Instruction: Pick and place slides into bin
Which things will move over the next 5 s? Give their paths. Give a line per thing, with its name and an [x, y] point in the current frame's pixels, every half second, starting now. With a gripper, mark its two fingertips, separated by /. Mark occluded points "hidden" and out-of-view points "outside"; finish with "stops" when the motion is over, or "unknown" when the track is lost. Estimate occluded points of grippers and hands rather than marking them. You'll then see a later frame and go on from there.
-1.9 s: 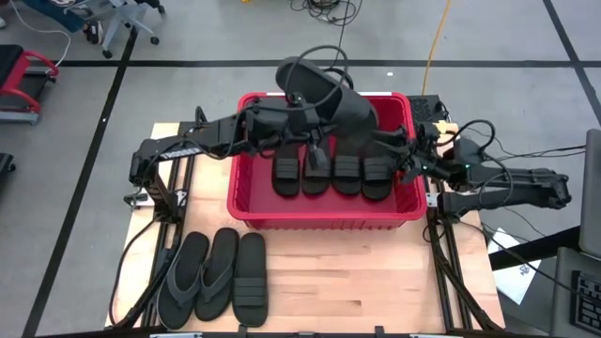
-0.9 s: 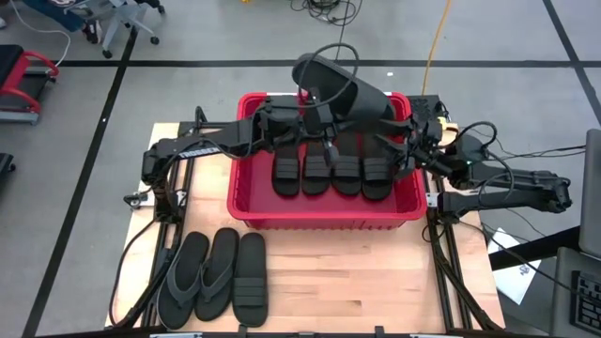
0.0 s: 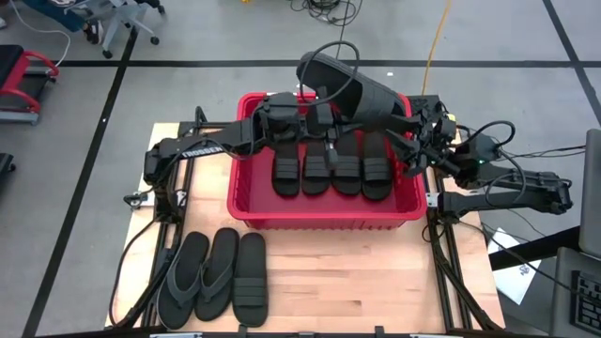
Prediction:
black slide sandal: [351, 90] [348, 85] [341, 87] [337, 95] [340, 100] [345, 96] [346, 93] [340, 92] [335, 86] [331, 87] [349, 85]
robot's left gripper: [365, 135]/[365, 135] [364, 130]/[364, 130] [361, 133]/[361, 133] [360, 135]/[360, 136] [354, 130]/[357, 137] [354, 125]/[355, 126] [355, 129]/[355, 129] [353, 131]/[353, 131] [351, 130]/[351, 130] [349, 133]/[349, 133] [325, 116]/[326, 127]
robot's right gripper: [384, 127]/[385, 114] [374, 116]/[380, 103] [364, 103]/[371, 91] [364, 103]/[364, 102] [380, 96]/[380, 96] [384, 97]/[384, 97] [379, 110]/[380, 103] [362, 123]/[365, 110] [356, 125]/[358, 113] [351, 116]/[351, 115] [370, 103]/[370, 103]

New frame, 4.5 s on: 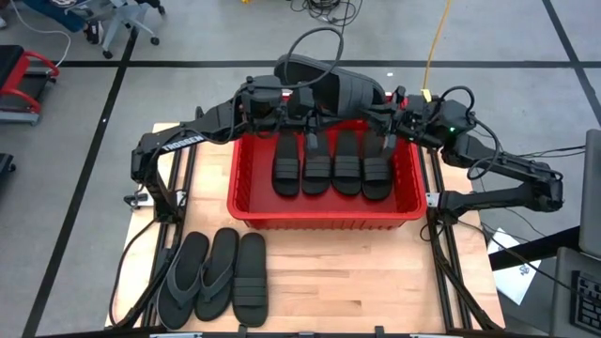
black slide sandal: [331, 87] [349, 85] [367, 83] [373, 101] [372, 126] [381, 133] [391, 126] [398, 107] [389, 110] [379, 112] [373, 108]
robot's left gripper: [349, 133]/[349, 133] [325, 116]/[326, 127] [289, 106]/[292, 124] [265, 97]/[269, 117] [260, 80]/[268, 99] [255, 70]/[264, 89] [243, 62]/[252, 81] [244, 64]/[253, 83] [275, 100]/[274, 119] [345, 128]/[341, 147] [365, 133]/[362, 151]
robot's right gripper: [351, 116]/[351, 115] [370, 103]/[370, 103] [386, 96]/[386, 96] [387, 124]/[387, 124] [394, 140]/[394, 140] [391, 151]/[391, 151] [397, 145]/[397, 145] [409, 131]/[409, 131] [403, 135]/[403, 135] [398, 138]/[398, 138] [394, 137]/[394, 137]

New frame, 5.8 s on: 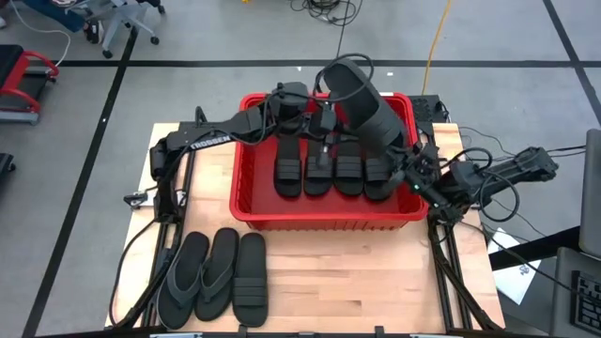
black slide sandal: [366, 108] [347, 106] [339, 125] [343, 137] [347, 149] [347, 151] [349, 151] [355, 154] [370, 147] [370, 148] [375, 154]
robot's left gripper: [357, 136]/[357, 137] [328, 129]/[328, 129] [326, 148]/[326, 148] [335, 167]/[335, 167] [335, 173]/[335, 173] [335, 162]/[335, 162] [335, 162]/[335, 162] [333, 139]/[329, 151] [314, 121]/[311, 138] [307, 120]/[305, 133] [306, 117]/[305, 130]
robot's right gripper: [379, 143]/[380, 142] [377, 161]/[382, 151] [384, 165]/[385, 149] [369, 167]/[367, 151] [358, 166]/[354, 150] [359, 179]/[354, 166] [355, 174]/[354, 174] [362, 172]/[362, 172] [373, 161]/[373, 161] [370, 154]/[370, 154] [381, 161]/[381, 161]

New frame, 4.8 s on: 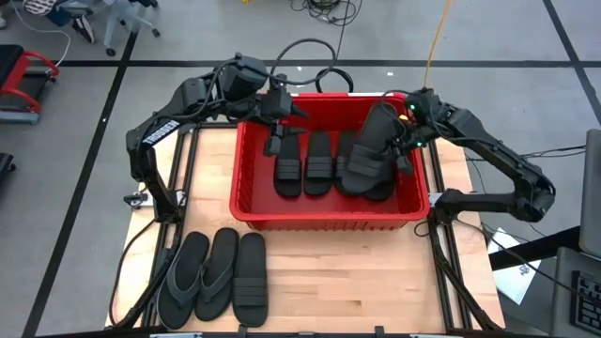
black slide sandal: [370, 148] [383, 161] [378, 160] [382, 159] [386, 159] stops
robot's left gripper: [306, 117]/[305, 130] [306, 115]/[305, 129] [305, 114]/[305, 127] [305, 114]/[305, 127] [305, 114]/[305, 127] [305, 115]/[305, 128] [281, 131]/[281, 134] [253, 134]/[253, 134] [250, 140]/[251, 140] [246, 138]/[246, 138] [234, 149]/[234, 149]
robot's right gripper: [373, 156]/[373, 156] [387, 170]/[387, 170] [381, 168]/[381, 168] [387, 165]/[387, 163] [392, 163]/[393, 155] [389, 153]/[391, 143] [394, 132]/[395, 131] [425, 130]/[425, 130] [436, 140]/[436, 140] [429, 150]/[429, 150] [424, 148]/[424, 148]

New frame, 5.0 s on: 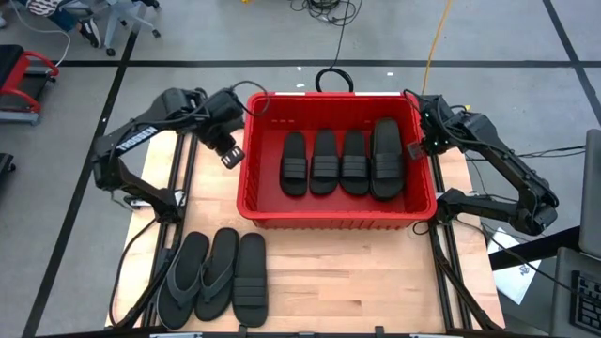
robot's left gripper: [234, 149]/[234, 149] [238, 161]/[239, 161] [240, 158]/[240, 158] [236, 152]/[236, 152] [231, 145]/[231, 145] [235, 167]/[235, 167] [237, 165]/[237, 165] [240, 162]/[240, 162] [242, 156]/[242, 156] [264, 138]/[264, 139] [261, 124]/[262, 124]
robot's right gripper: [424, 148]/[424, 148] [423, 148]/[423, 148] [418, 147]/[418, 147] [409, 144]/[409, 144] [415, 131]/[415, 131] [409, 153]/[409, 153] [433, 198]/[433, 198] [427, 212]/[427, 212] [398, 164]/[398, 164] [375, 133]/[375, 133] [384, 120]/[384, 120]

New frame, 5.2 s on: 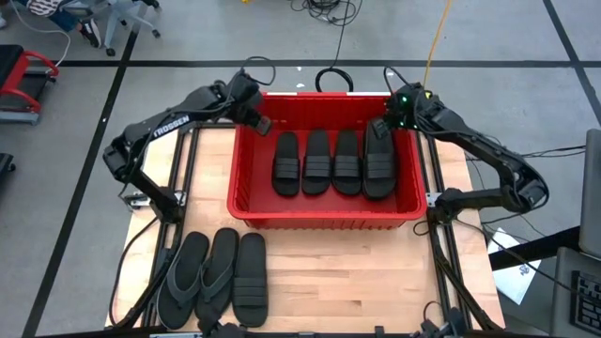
robot's left gripper: [261, 119]/[261, 119] [260, 115]/[260, 115] [261, 118]/[261, 118] [261, 117]/[261, 117] [266, 113]/[266, 113] [240, 150]/[240, 150] [245, 224]/[245, 224] [236, 270]/[235, 274] [243, 268]/[240, 284] [245, 282]/[243, 299] [243, 298]/[243, 299]
robot's right gripper: [382, 115]/[382, 115] [379, 106]/[379, 106] [380, 103]/[380, 103] [378, 103]/[378, 103] [381, 96]/[381, 96] [388, 138]/[388, 138] [395, 174]/[395, 174] [383, 168]/[383, 168] [379, 166]/[377, 162] [382, 171]/[378, 165] [383, 173]/[378, 166]

